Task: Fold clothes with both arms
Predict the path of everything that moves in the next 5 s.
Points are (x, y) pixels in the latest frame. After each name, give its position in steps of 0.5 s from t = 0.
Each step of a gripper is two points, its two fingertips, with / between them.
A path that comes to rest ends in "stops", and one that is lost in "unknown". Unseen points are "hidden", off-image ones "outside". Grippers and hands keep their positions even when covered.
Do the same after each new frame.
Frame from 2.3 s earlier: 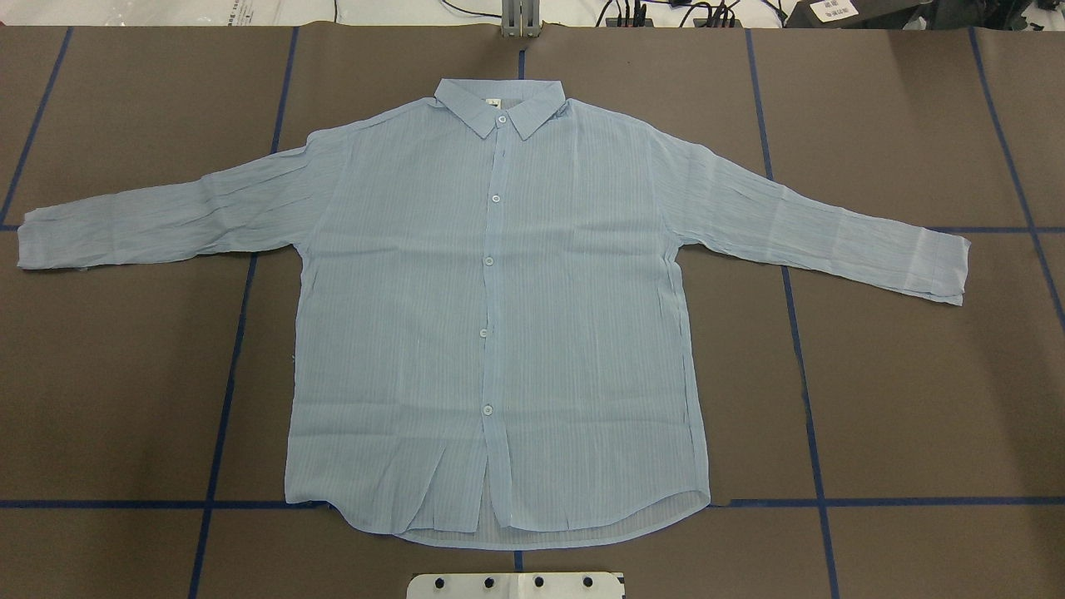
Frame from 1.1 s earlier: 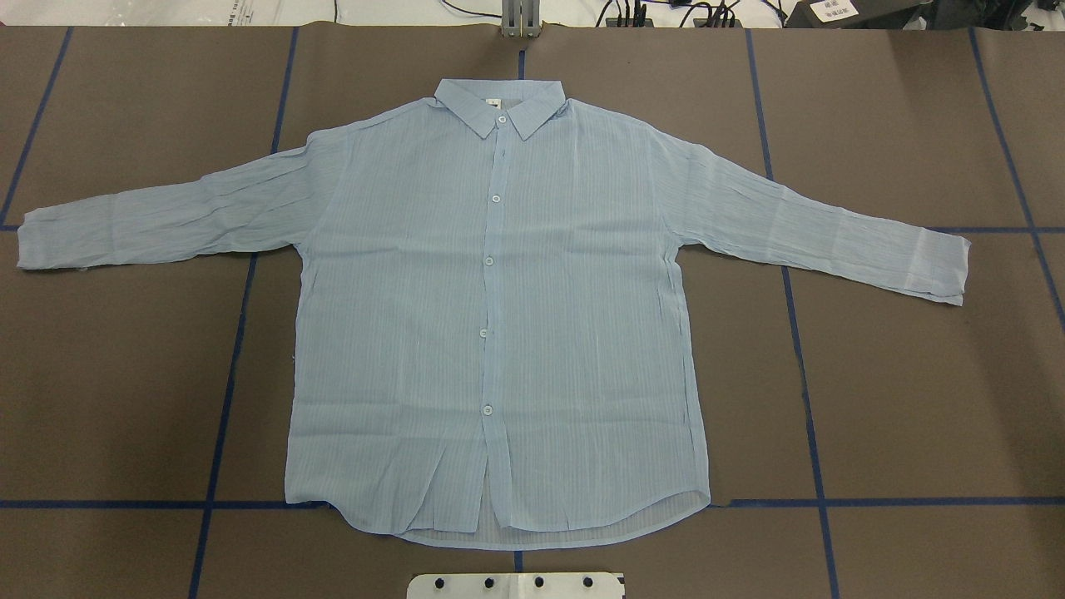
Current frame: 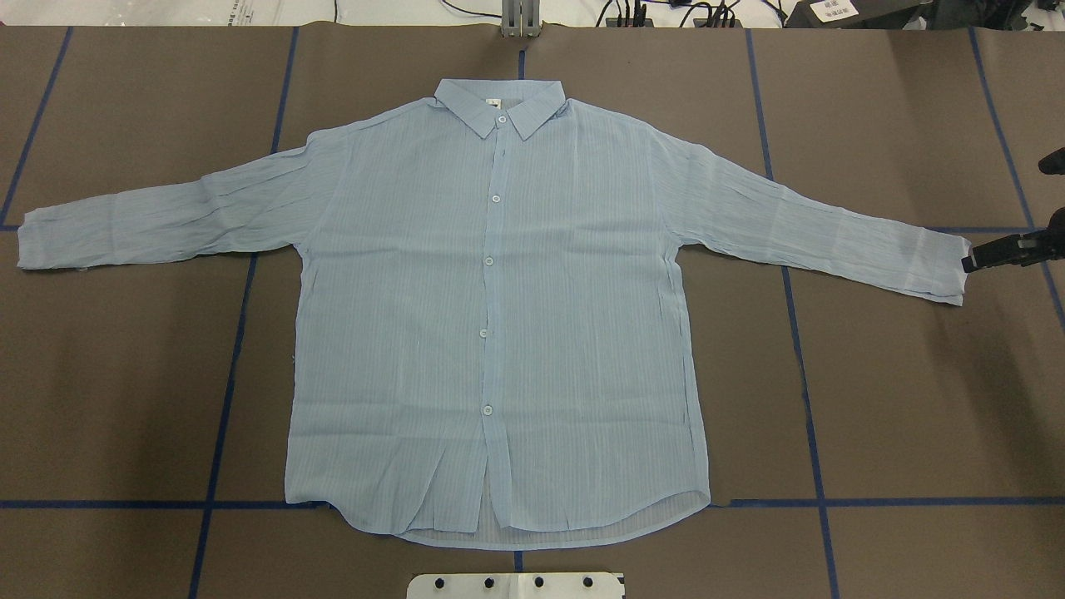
light blue button-up shirt: (494, 310) (494, 310) (494, 310) (495, 310) (496, 310) (493, 310) (478, 310) (467, 312) stops
robot's right gripper: (969, 265)/(1022, 258) (946, 275)/(997, 268) (934, 282)/(978, 276) (933, 284)/(963, 280) (950, 276)/(951, 276) (921, 232)/(922, 232) (701, 169)/(702, 169) (539, 142)/(541, 142) (461, 171)/(462, 171) (431, 199)/(443, 197) (358, 201)/(415, 193)

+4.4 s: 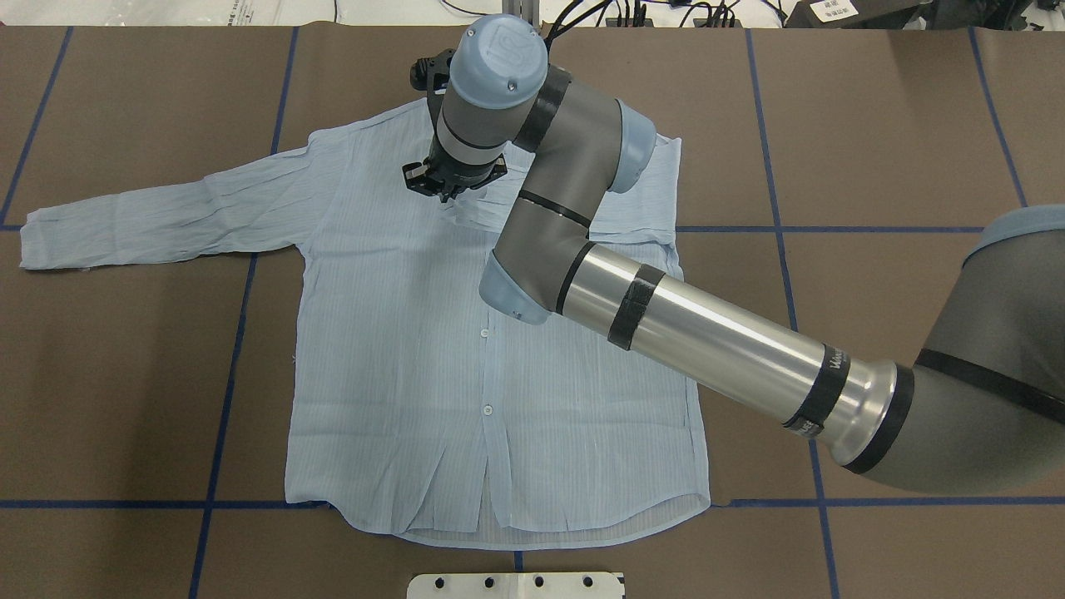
robot's left gripper: outside outside outside outside outside outside outside outside outside outside outside/(9, 243)
robot's right gripper: (442, 195)/(447, 195) (366, 202)/(412, 194) (384, 209)/(447, 205) (433, 220)/(491, 218) (432, 224)/(489, 222) (414, 235)/(471, 232) (362, 232)/(422, 228) (309, 227)/(372, 223) (307, 217)/(376, 213) (390, 181)/(461, 173) (537, 183)/(609, 167)

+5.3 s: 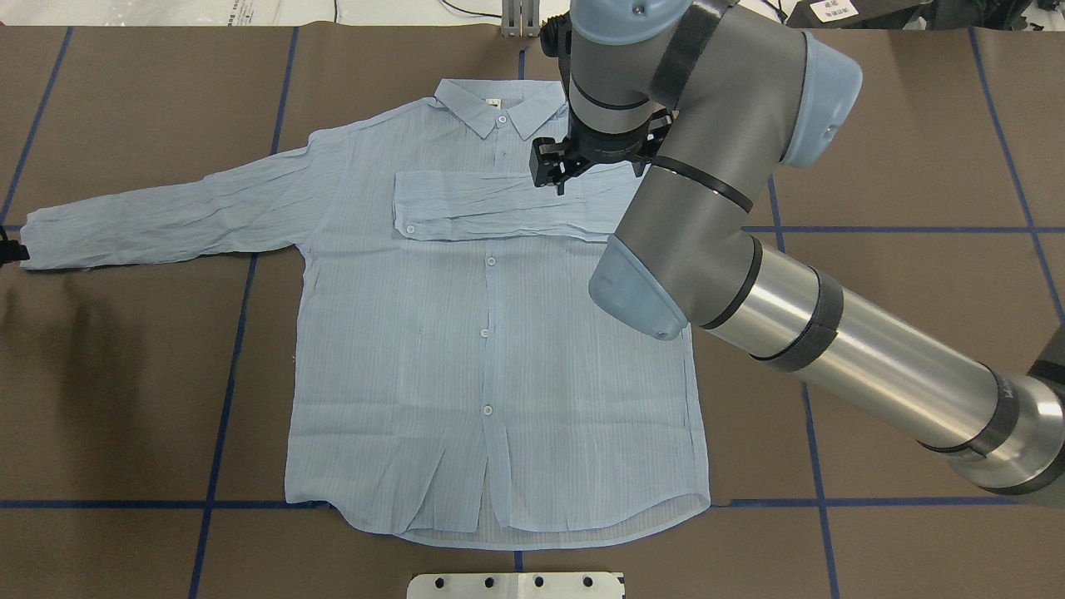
robot's left gripper: outside/(24, 254) outside/(36, 252) (8, 255)/(43, 249) (15, 253)/(41, 249) (30, 250)/(34, 250) (24, 252)/(38, 249) (15, 253)/(43, 249) (17, 254)/(43, 250) (27, 252)/(36, 251) (44, 240)/(44, 240) (84, 202)/(85, 202)
robot's right gripper: (562, 188)/(633, 171) (570, 194)/(639, 177) (570, 195)/(639, 178) (572, 195)/(641, 179) (574, 195)/(642, 179) (574, 195)/(642, 179) (573, 195)/(642, 178) (574, 195)/(643, 179) (576, 195)/(644, 179) (584, 193)/(654, 177) (668, 194)/(738, 180)

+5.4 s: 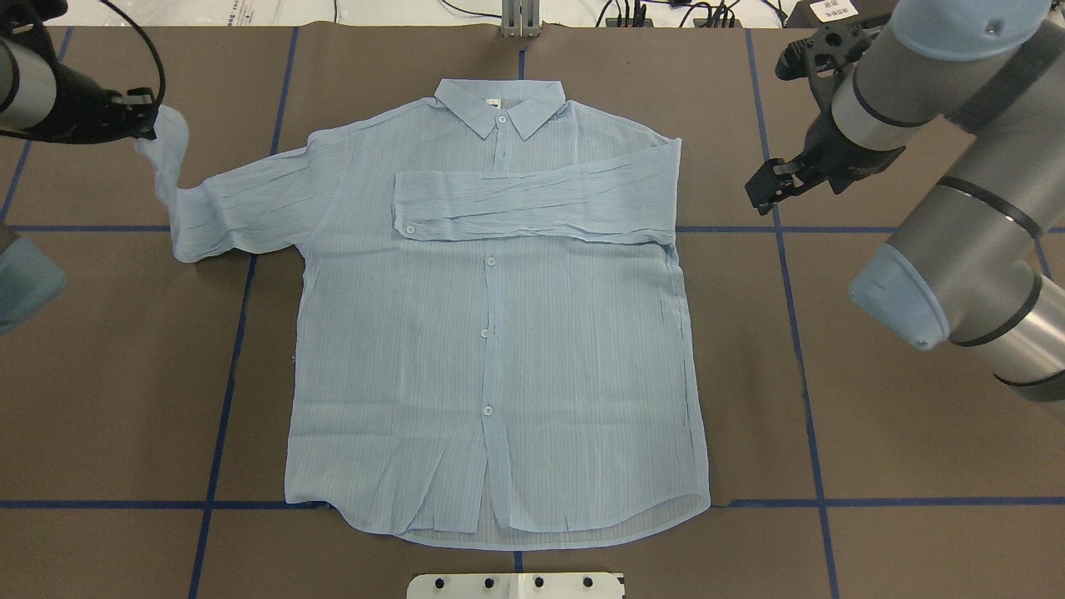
light blue button-up shirt: (476, 314) (489, 315) (498, 316) stops
robot's left gripper: (148, 134)/(148, 134) (288, 71)/(289, 71) (357, 41)/(358, 41) (393, 77)/(393, 77) (510, 162)/(511, 161) (571, 222)/(571, 222) (563, 253)/(603, 219) (476, 280)/(532, 249) (360, 314)/(424, 294) (331, 324)/(396, 306) (332, 328)/(396, 310)
robot's right gripper: (759, 207)/(828, 187) (842, 217)/(909, 196) (860, 226)/(925, 204) (861, 227)/(924, 206) (859, 227)/(922, 205) (852, 223)/(916, 202) (845, 221)/(909, 201) (782, 257)/(847, 246) (700, 348)/(766, 342) (661, 426)/(727, 422) (662, 464)/(727, 460)

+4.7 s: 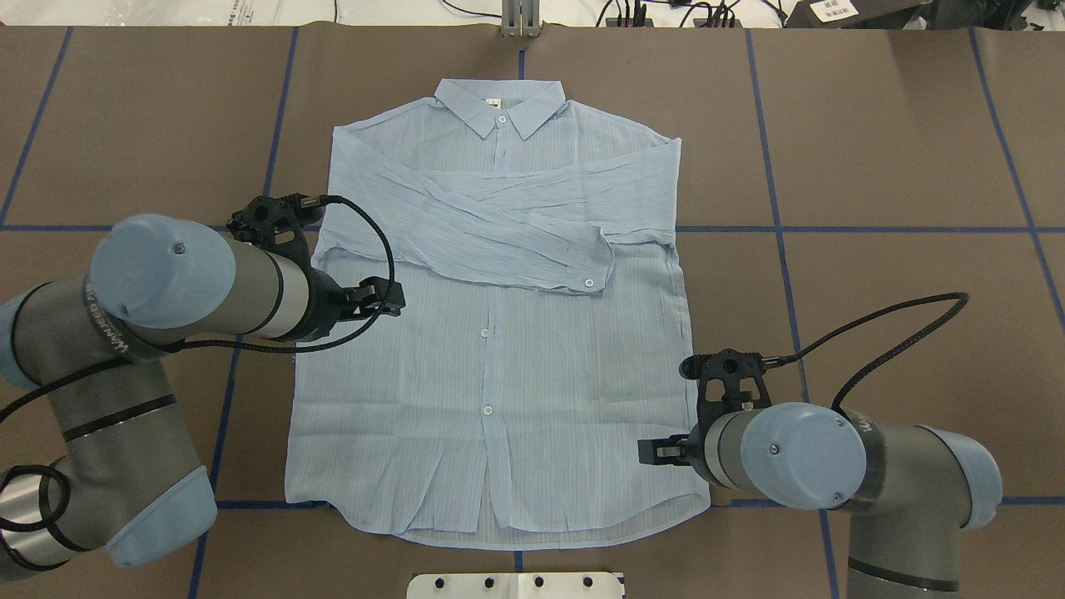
robot's left gripper: (331, 326)/(396, 308) (332, 328)/(397, 311) (333, 329)/(397, 311) (333, 328)/(398, 311) (333, 328)/(397, 310) (319, 334)/(384, 316) (291, 398)/(354, 377) (281, 471)/(343, 449) (278, 484)/(339, 463) (280, 487)/(337, 467) (296, 483)/(330, 472)
robot's right gripper: (658, 447)/(723, 443) (666, 469)/(728, 465) (673, 481)/(724, 477) (682, 488)/(725, 485) (703, 489)/(714, 488) (703, 484)/(703, 484) (696, 485)/(696, 485) (690, 484)/(690, 484) (686, 479)/(686, 479) stops

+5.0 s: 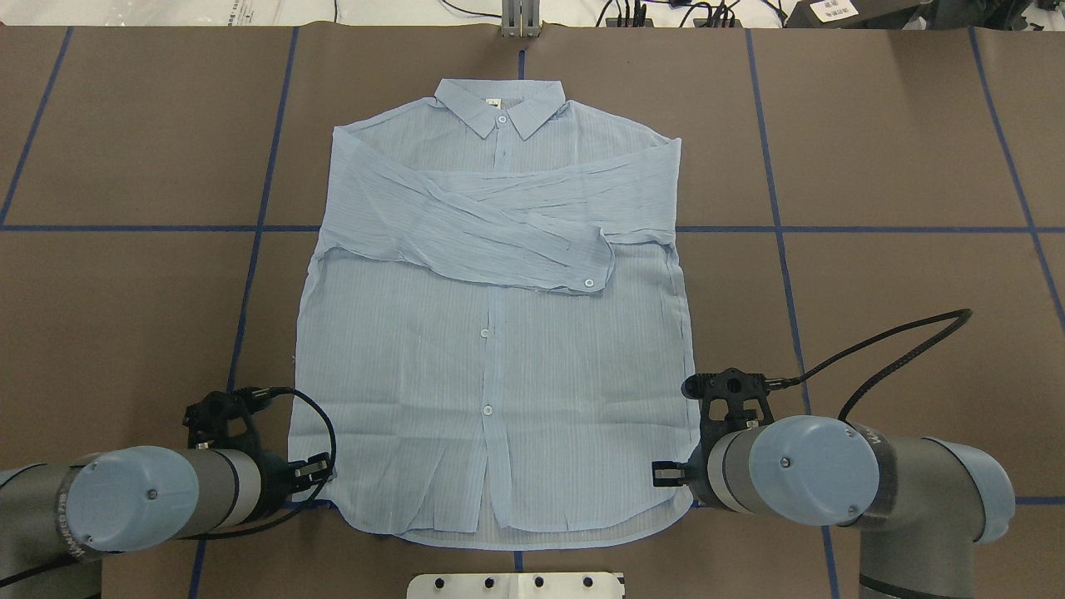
light blue button-up shirt: (499, 323) (499, 323) (499, 323) (498, 323) (492, 329) (486, 345) (484, 350) (486, 345) (485, 315) (485, 282) (484, 250)
robot's left gripper: (296, 484)/(330, 472) (298, 482)/(329, 471) (315, 478)/(319, 477) (315, 477)/(315, 477) (295, 495)/(295, 495) (266, 526)/(266, 526) (265, 528)/(265, 528) (264, 519)/(264, 519) (290, 452)/(290, 452) (295, 358)/(295, 358) (296, 252)/(296, 252)
robot's right gripper: (684, 474)/(684, 474) (685, 472)/(685, 472) (685, 470)/(685, 470) (677, 442)/(677, 442) (694, 435)/(694, 435) (723, 449)/(723, 449) (730, 431)/(730, 431) (741, 409)/(741, 409) (714, 368)/(714, 368) (677, 272)/(677, 272) (677, 188)/(677, 188)

